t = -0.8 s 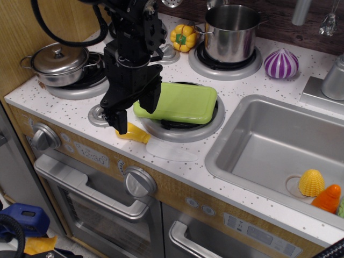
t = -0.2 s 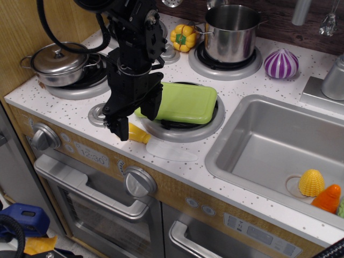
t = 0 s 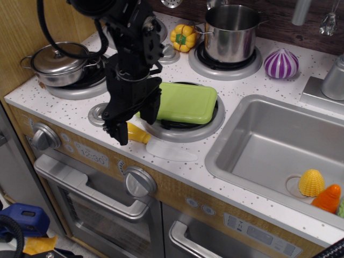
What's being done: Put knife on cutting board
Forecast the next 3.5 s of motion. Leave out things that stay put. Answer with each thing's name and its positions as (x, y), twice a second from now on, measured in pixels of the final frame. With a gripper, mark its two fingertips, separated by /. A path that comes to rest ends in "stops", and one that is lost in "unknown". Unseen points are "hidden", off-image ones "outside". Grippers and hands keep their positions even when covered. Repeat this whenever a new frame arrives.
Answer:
yellow-handled toy knife: (156, 145) (156, 145) (155, 147) (153, 149) (161, 125) (181, 104) (193, 101) (195, 106)
black robot gripper: (124, 144)/(150, 124) (123, 152)/(148, 131) (124, 154)/(144, 135) (130, 146)/(144, 132) (140, 119)/(154, 106) (160, 98)/(173, 86) (175, 96)/(188, 84) (176, 99)/(195, 78)

